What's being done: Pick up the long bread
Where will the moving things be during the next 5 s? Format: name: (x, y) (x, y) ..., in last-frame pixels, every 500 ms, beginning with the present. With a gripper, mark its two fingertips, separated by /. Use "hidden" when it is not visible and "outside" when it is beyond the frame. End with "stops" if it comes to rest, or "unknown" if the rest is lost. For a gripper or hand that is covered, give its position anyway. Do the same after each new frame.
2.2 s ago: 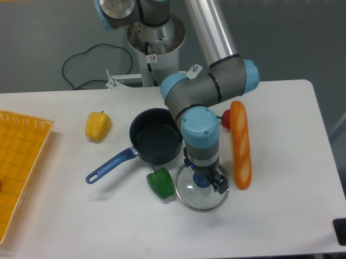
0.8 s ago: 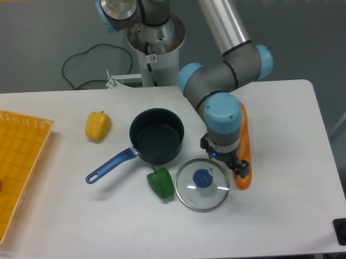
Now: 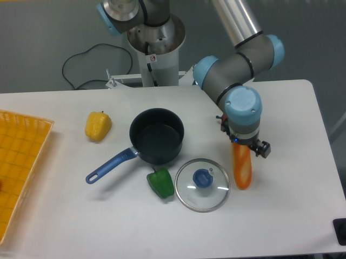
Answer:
gripper: (257, 153)/(233, 137) (268, 142)/(241, 132) (260, 158)/(231, 154) (257, 170)/(228, 166) (260, 175)/(232, 170) (256, 179)/(227, 173) (257, 177)/(229, 172) (256, 178)/(228, 173) (263, 174)/(235, 169) (262, 174)/(233, 169) (260, 175)/(232, 171)

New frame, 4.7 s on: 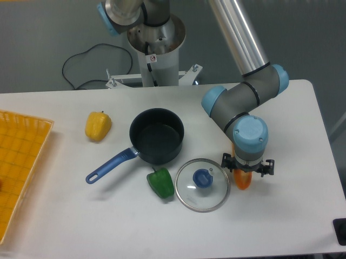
long orange baguette: (241, 145) (241, 145) (241, 145) (242, 146) (243, 146) (243, 146) (244, 144) (243, 141) (239, 138) (239, 132) (237, 125)
gripper: (261, 174)/(233, 169) (260, 175)/(232, 171) (259, 176)/(232, 171) (255, 176)/(236, 172) (251, 175)/(240, 173) (246, 175)/(244, 174) (247, 174)/(246, 174) (247, 170)/(246, 170) (241, 167)/(240, 167) (242, 163)/(241, 163) (240, 154)/(240, 153)

